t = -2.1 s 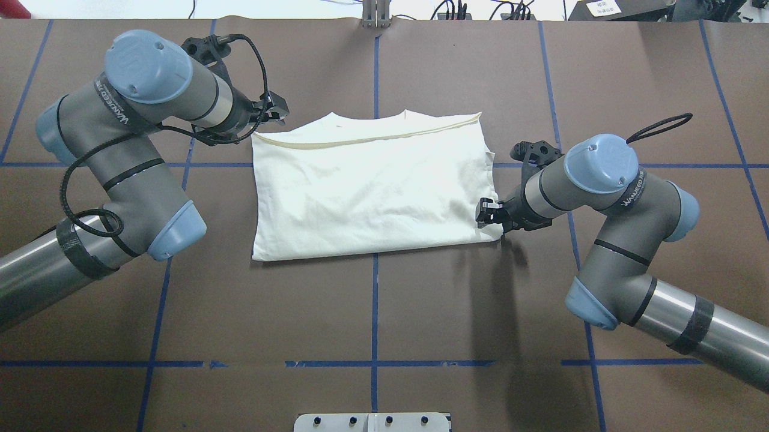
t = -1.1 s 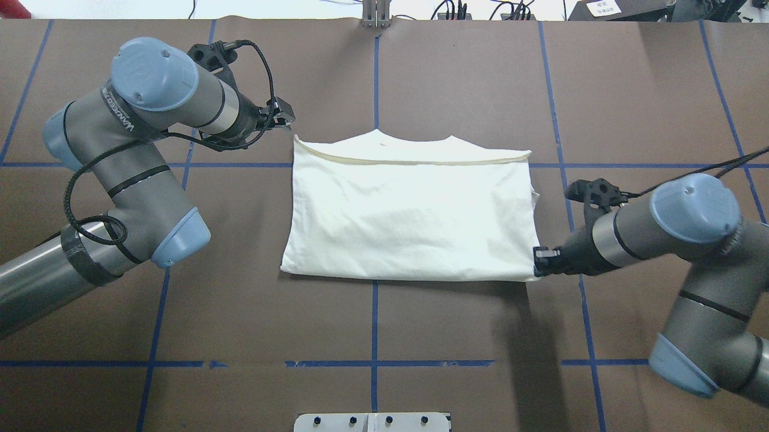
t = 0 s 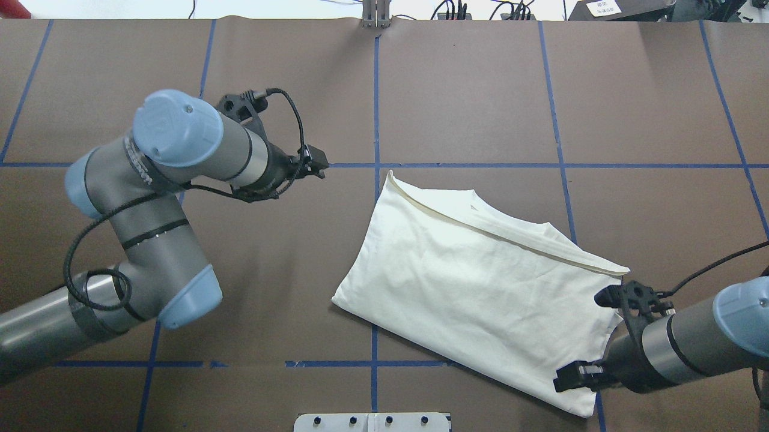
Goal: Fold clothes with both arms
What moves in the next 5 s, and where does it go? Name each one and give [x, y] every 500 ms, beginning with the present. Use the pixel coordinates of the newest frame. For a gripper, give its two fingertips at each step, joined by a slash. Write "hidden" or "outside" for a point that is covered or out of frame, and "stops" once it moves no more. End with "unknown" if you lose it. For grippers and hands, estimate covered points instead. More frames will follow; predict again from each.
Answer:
white T-shirt: [483, 292] [483, 292] [483, 292] [483, 292] [483, 292] [483, 292] [467, 284] [425, 259] [386, 220] [379, 210] [377, 206]
robot's left gripper: [279, 192]/[321, 174] [320, 290]/[353, 267] [326, 301]/[352, 282] [329, 308]/[354, 291] [333, 308]/[353, 295] [344, 300]/[344, 299] [325, 254]/[325, 253] [304, 160]/[305, 160] [312, 99]/[313, 99] [318, 93]/[319, 93] [298, 95]/[324, 89]
robot's right gripper: [559, 387]/[588, 386] [532, 279]/[574, 286] [529, 256]/[571, 265] [530, 255]/[572, 264] [530, 255]/[572, 264] [531, 254]/[573, 263] [533, 251]/[574, 260] [537, 245]/[578, 256] [538, 243]/[579, 253] [538, 242]/[580, 253] [533, 238]/[574, 249]

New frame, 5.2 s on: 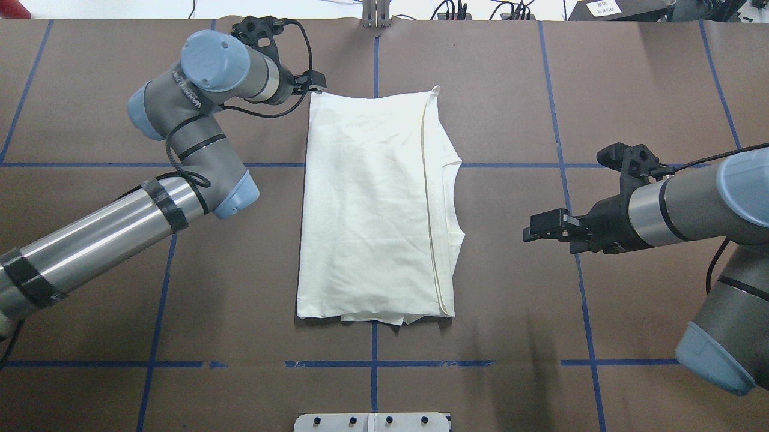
robot's left gripper: [281, 99]/[319, 91] [263, 118]/[302, 111] [256, 146]/[295, 139] [249, 155]/[287, 147] [248, 159]/[286, 151] [248, 160]/[286, 153] [248, 160]/[287, 153] [250, 160]/[288, 153] [253, 161]/[291, 153] [254, 161]/[292, 153] [279, 220]/[318, 204]
robot's right gripper: [523, 236]/[566, 247] [467, 252]/[515, 259] [433, 291]/[481, 293] [421, 300]/[468, 300] [426, 296]/[472, 292] [429, 297]/[475, 291] [436, 298]/[482, 292] [446, 290]/[492, 284] [464, 276]/[509, 268] [471, 255]/[518, 249] [457, 246]/[506, 240]

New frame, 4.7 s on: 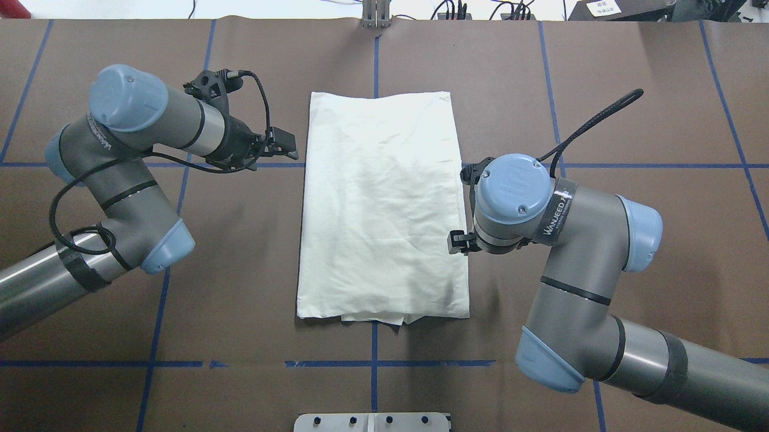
robot's left gripper: [258, 167]/[296, 157] [284, 250]/[322, 233] [287, 315]/[329, 294] [286, 321]/[324, 302] [292, 321]/[322, 305] [299, 319]/[318, 310] [310, 314]/[311, 314] [311, 315]/[312, 315] stops
robot's right gripper: [467, 251]/[515, 245] [452, 243]/[501, 238] [449, 242]/[499, 238] [450, 241]/[500, 237] [452, 240]/[501, 236] [453, 239]/[502, 236] [452, 239]/[502, 235] [453, 248]/[503, 247] [422, 289]/[469, 299] [419, 296]/[461, 318] [421, 292]/[461, 316]

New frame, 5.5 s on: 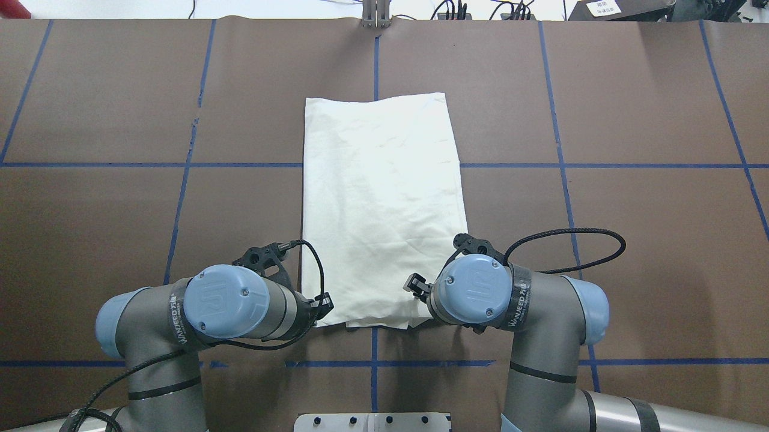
white T-shirt: [383, 214] [383, 214] [383, 214] [382, 216] [380, 222] [377, 254] [375, 260] [375, 242] [375, 220] [376, 207] [372, 193]
robot's left gripper: [313, 321]/[314, 320] [313, 321]/[314, 320] [313, 322]/[314, 321] [314, 326]/[315, 325] [316, 326]/[318, 326] [301, 357]/[302, 356] [297, 383]/[299, 382] [299, 331]/[301, 330] [306, 225]/[307, 225] [305, 171]/[307, 171] [307, 157]/[308, 157]
robot's right gripper: [420, 294]/[460, 318] [421, 301]/[462, 325] [427, 304]/[457, 321] [438, 305]/[440, 306] [434, 300]/[435, 301] [438, 338]/[439, 339] [425, 359]/[427, 360] [430, 292]/[431, 293] [425, 220]/[426, 221] [417, 172]/[419, 173] [418, 156]/[421, 158]

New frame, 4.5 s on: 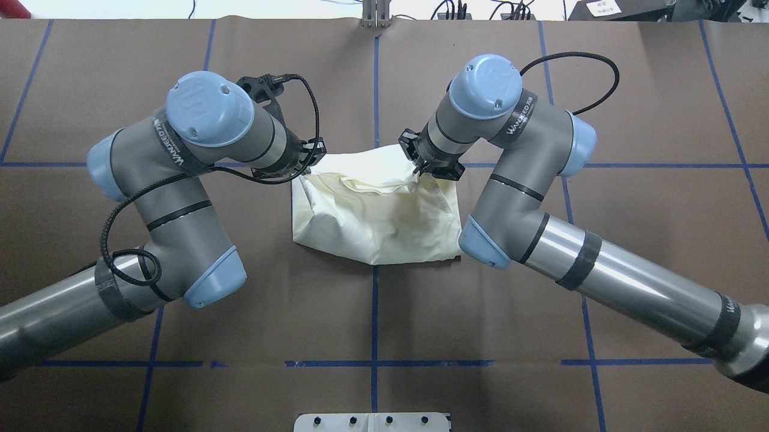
white T-shirt: [376, 206] [371, 192] [358, 182] [338, 169] [338, 169] [338, 169] [338, 169] [338, 169] [337, 174] [336, 181] [335, 184]
robot's left gripper: [306, 170]/[307, 170] [306, 156]/[307, 156] [293, 141]/[294, 141] [274, 120]/[275, 120] [255, 116]/[288, 111] [267, 130]/[306, 121] [283, 154]/[320, 144] [282, 189]/[319, 180] [276, 207]/[313, 199] [285, 229]/[323, 222] [275, 272]/[313, 266]
robot's right gripper: [417, 171]/[418, 171] [418, 156]/[421, 157] [410, 125]/[429, 139] [409, 109]/[444, 134] [417, 108]/[452, 133] [420, 106]/[456, 131] [422, 100]/[458, 126] [423, 97]/[459, 123] [422, 94]/[458, 120] [424, 92]/[460, 119] [428, 94]/[464, 120]

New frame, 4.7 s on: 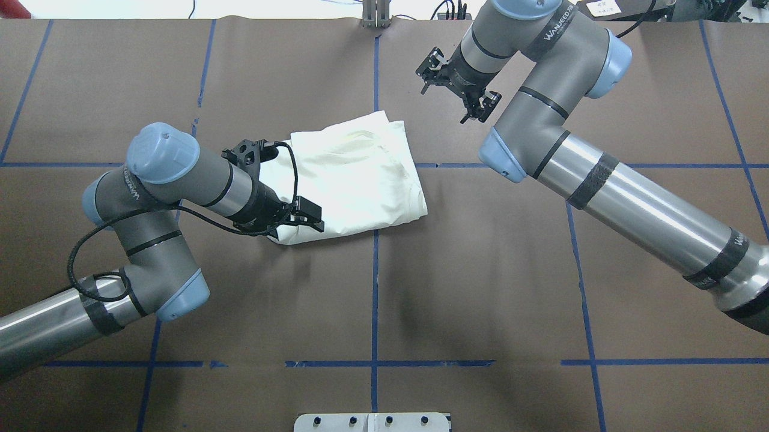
robot's left gripper: [284, 241]/[321, 234] [272, 282]/[310, 276] [238, 229]/[275, 222] [89, 119]/[130, 123] outside outside outside outside stops
robot's right gripper: [425, 92]/[461, 119] [430, 95]/[467, 121] [464, 93]/[503, 116] [563, 78]/[605, 89] [705, 108]/[748, 107] outside outside outside outside outside outside

